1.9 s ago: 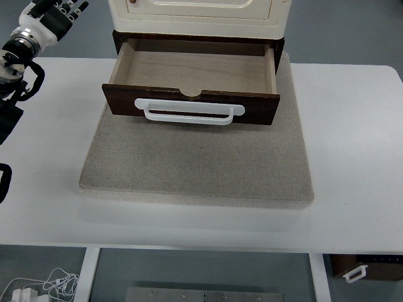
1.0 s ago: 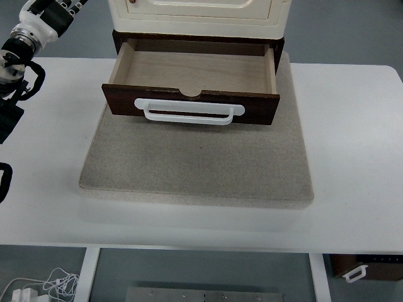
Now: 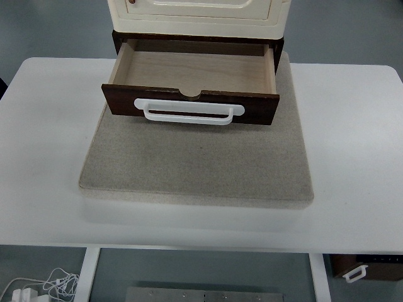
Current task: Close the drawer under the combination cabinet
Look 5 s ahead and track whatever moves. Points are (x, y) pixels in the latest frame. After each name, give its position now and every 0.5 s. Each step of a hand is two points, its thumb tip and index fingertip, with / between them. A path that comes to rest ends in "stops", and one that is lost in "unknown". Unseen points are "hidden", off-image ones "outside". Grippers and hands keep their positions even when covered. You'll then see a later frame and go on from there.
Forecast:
wooden drawer with white handle: (192, 82) (192, 82) (192, 82) (192, 82) (192, 82) (192, 82) (192, 82) (192, 82) (192, 82) (193, 78) (195, 71)
black and white robot hand: outside outside outside outside (188, 91)/(234, 14) (207, 154)/(260, 93) (195, 193)/(244, 148) (184, 200)/(228, 160) (182, 191)/(222, 154) (179, 178)/(216, 140) (177, 161)/(209, 123)

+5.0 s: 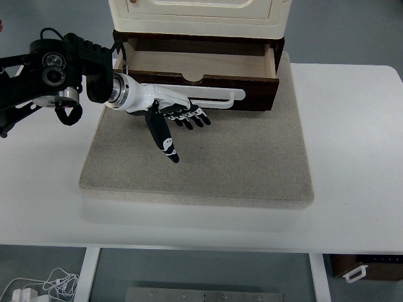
wooden drawer with white handle: (195, 72) (196, 61) (197, 54) (198, 50) (198, 48) stops
black and white robot hand: (177, 162)/(210, 124) (168, 139)/(194, 104) (166, 124)/(186, 88) (172, 120)/(189, 81) (173, 114)/(189, 76) (172, 110)/(188, 71) (209, 60)/(223, 20) outside outside outside outside

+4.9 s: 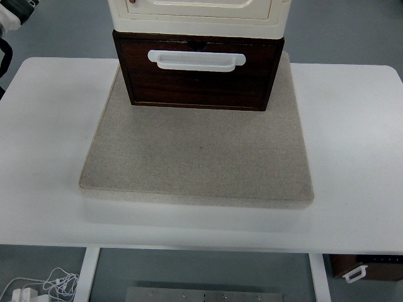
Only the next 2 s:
black and white robot hand: outside (40, 3)/(49, 0) (61, 10)/(70, 0) (68, 8)/(76, 0) (67, 6)/(74, 0)

